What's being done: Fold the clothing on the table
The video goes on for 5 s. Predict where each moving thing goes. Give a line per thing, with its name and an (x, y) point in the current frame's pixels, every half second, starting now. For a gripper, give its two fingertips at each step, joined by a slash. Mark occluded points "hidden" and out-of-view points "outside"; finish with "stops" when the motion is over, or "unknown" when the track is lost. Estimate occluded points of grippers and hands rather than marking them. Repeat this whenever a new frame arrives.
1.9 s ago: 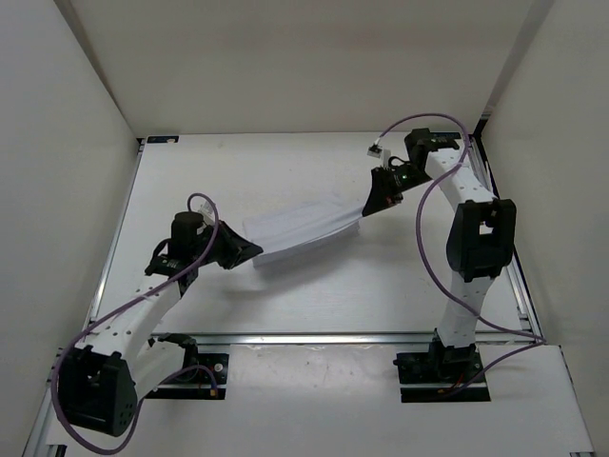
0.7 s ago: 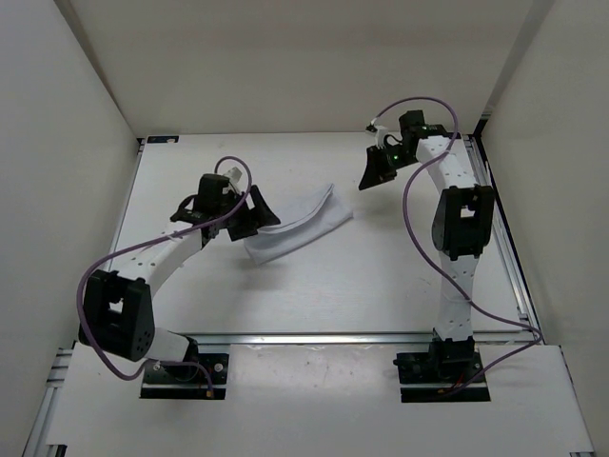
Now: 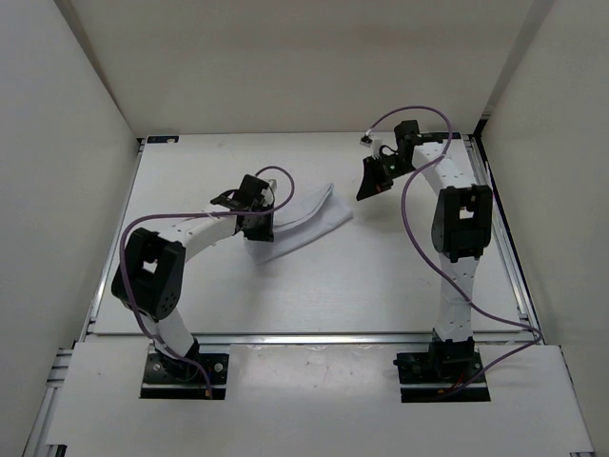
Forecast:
white cloth garment: (297, 225) (293, 218) (292, 217) (292, 217) (296, 221) (302, 232) (312, 234) (314, 234) (320, 231) (321, 231) (320, 236)
robot's left gripper: (268, 239)/(272, 239) (251, 199)/(252, 199) (279, 216)/(288, 215) (281, 229)/(303, 227) (288, 238)/(308, 237) (301, 249)/(317, 247) (305, 253)/(315, 252) (261, 248)/(267, 247) (279, 257)/(282, 257) (293, 270)/(293, 270) (286, 251)/(286, 251)
robot's right gripper: (357, 199)/(357, 199) (353, 205)/(353, 205) (347, 204)/(356, 201) (348, 217)/(357, 219) (344, 193)/(344, 193) (335, 227)/(335, 227) (358, 221)/(358, 221) (344, 232)/(347, 233) (350, 248)/(350, 248) (351, 246)/(351, 246) (345, 249)/(345, 249)

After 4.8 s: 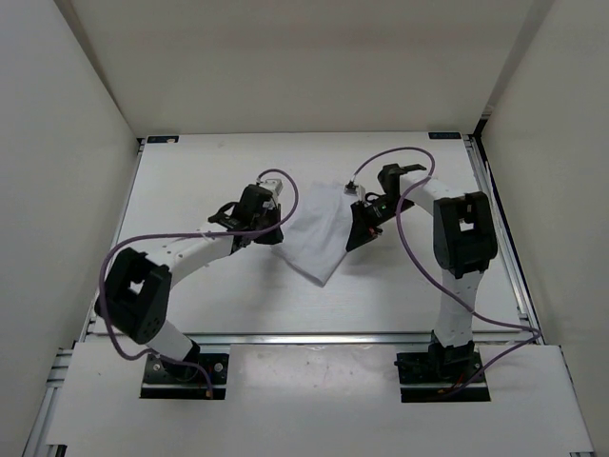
white cloth garment: (320, 231) (321, 243) (322, 255) (322, 255) (322, 255) (321, 257) (321, 260) (319, 262) (317, 269) stops
robot's left gripper: (282, 237)/(282, 237) (291, 263)/(291, 263) (303, 281)/(305, 281) (253, 295)/(279, 292) (268, 292)/(291, 287) (292, 291)/(312, 288) (304, 303)/(304, 303) (304, 297)/(304, 297) (288, 307)/(296, 305) (297, 312)/(311, 309) (311, 314)/(311, 314)
robot's right gripper: (346, 250)/(346, 250) (351, 247)/(351, 247) (362, 270)/(370, 273) (355, 288)/(365, 290) (344, 301)/(355, 303) (343, 299)/(354, 302) (348, 298)/(354, 300) (355, 293)/(355, 293) (353, 299)/(363, 300) (350, 305)/(361, 306) (356, 304)/(359, 304)

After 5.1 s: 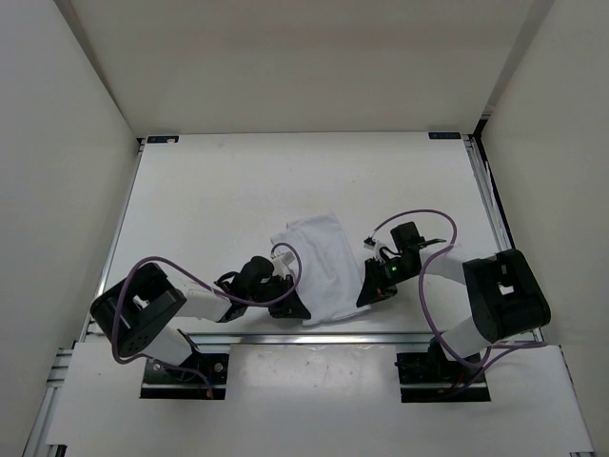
white cloth garment: (322, 270) (323, 270) (324, 270) (325, 271) (337, 270) (368, 268) (382, 269) (382, 269) (382, 269) (382, 269) (336, 258)
robot's left gripper: (310, 315)/(310, 315) (306, 304)/(306, 304) (300, 299)/(300, 299) (304, 287)/(304, 287) (323, 229)/(323, 229) (407, 288)/(416, 297) (348, 257)/(370, 267) (341, 271)/(344, 271) (318, 254)/(318, 254) (351, 271)/(351, 271) (290, 257)/(290, 257)
robot's right gripper: (358, 304)/(358, 304) (354, 302)/(354, 302) (354, 291)/(354, 291) (364, 276)/(383, 269) (364, 246)/(383, 239) (399, 226)/(423, 230) (420, 215)/(449, 218) (404, 228)/(430, 225) (408, 224)/(434, 222) stops

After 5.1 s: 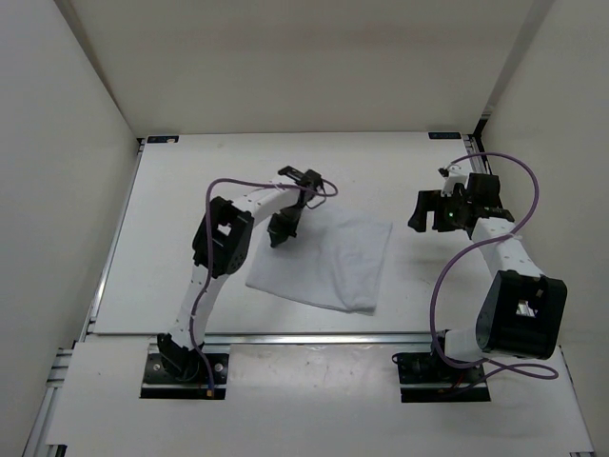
white cloth garment: (322, 255) (310, 251) (299, 245) (287, 240) stops
robot's left gripper: (273, 245)/(273, 245) (305, 240)/(320, 248) (304, 288)/(304, 288) (248, 262)/(248, 262) (274, 275)/(283, 274) (268, 288)/(283, 276) (269, 309)/(283, 293) (257, 310)/(268, 293) (269, 303)/(280, 287) (280, 297)/(288, 286) (287, 291)/(287, 291)
robot's right gripper: (410, 222)/(436, 221) (396, 230)/(420, 225) (394, 227)/(417, 222) (395, 219)/(418, 215) (367, 247)/(386, 237) (360, 260)/(376, 251) (362, 251)/(376, 251) (354, 253)/(366, 255) (353, 248)/(364, 252) (353, 247)/(357, 248) (358, 249)/(358, 249)

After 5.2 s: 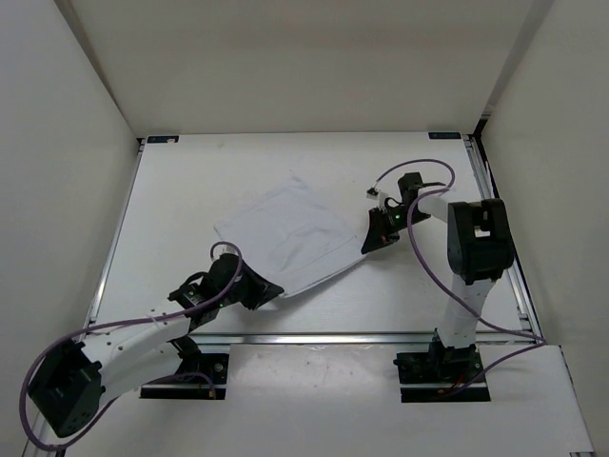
white cloth garment: (289, 239) (304, 263) (302, 263) (299, 257) (294, 253) (287, 254) (285, 254) (284, 251) stops
robot's left gripper: (282, 290)/(282, 290) (264, 304)/(264, 304) (265, 297)/(265, 297) (259, 271)/(259, 271) (247, 257)/(247, 257) (245, 264)/(244, 263) (232, 245)/(233, 217) (238, 252)/(242, 224) (245, 229)/(251, 203) (242, 247)/(249, 221) (233, 256)/(240, 231)
robot's right gripper: (362, 252)/(362, 252) (376, 289)/(376, 289) (375, 265)/(375, 265) (353, 228)/(353, 228) (342, 204)/(342, 204) (326, 207)/(335, 207) (339, 198)/(342, 198) (340, 213)/(340, 213) (321, 215)/(321, 215) (324, 224)/(330, 221) (330, 217)/(337, 212)

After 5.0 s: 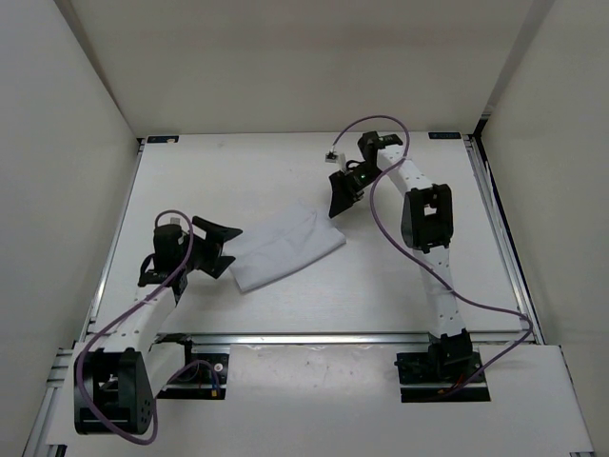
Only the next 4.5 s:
robot's left gripper: (233, 256)/(240, 231) (229, 261)/(232, 235) (226, 263)/(228, 237) (226, 263)/(227, 237) (222, 263)/(223, 237) (221, 265)/(222, 240) (221, 267)/(221, 241) (221, 266)/(220, 241) (221, 268)/(220, 243) (222, 271)/(220, 246)
robot's right gripper: (330, 217)/(337, 212) (323, 217)/(330, 212) (329, 197)/(336, 191) (322, 214)/(327, 209) (324, 223)/(327, 220) (323, 228)/(327, 223) (322, 229)/(326, 224) (322, 230)/(326, 225) (321, 231)/(323, 229) (330, 233)/(330, 233)

